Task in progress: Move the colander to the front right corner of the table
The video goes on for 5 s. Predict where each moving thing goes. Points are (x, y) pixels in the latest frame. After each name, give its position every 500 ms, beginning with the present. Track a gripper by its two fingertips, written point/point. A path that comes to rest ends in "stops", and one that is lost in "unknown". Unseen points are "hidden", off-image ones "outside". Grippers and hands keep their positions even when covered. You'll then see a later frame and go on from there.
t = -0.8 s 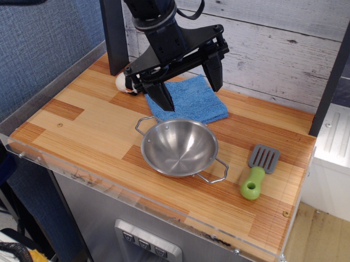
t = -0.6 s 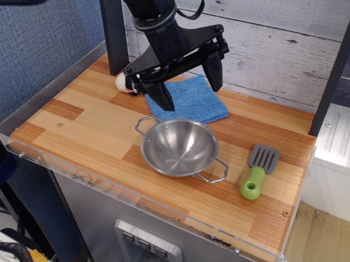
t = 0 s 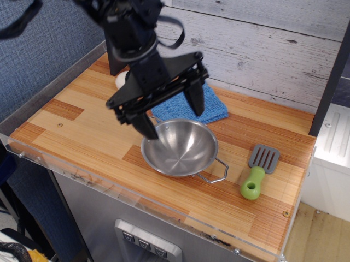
steel bowl with wire handles: (180, 148) (180, 148) (180, 148) (180, 148) (178, 151) (178, 154) (182, 147) (166, 116) (126, 102) (96, 105) (81, 111)
black robot gripper: (155, 139)/(199, 115) (134, 165)/(179, 143) (139, 175)/(180, 156) (133, 187)/(173, 168) (138, 183)/(158, 173) (143, 181)/(154, 173) (148, 167)/(157, 161) (131, 134)/(141, 128) (93, 120)/(103, 114) (65, 125)/(74, 118) (52, 135)/(61, 127)

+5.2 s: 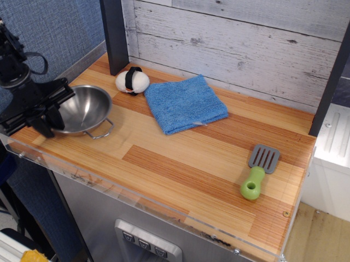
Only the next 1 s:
black robot gripper: (51, 137)/(61, 129) (46, 137)/(67, 123) (42, 137)/(73, 117)

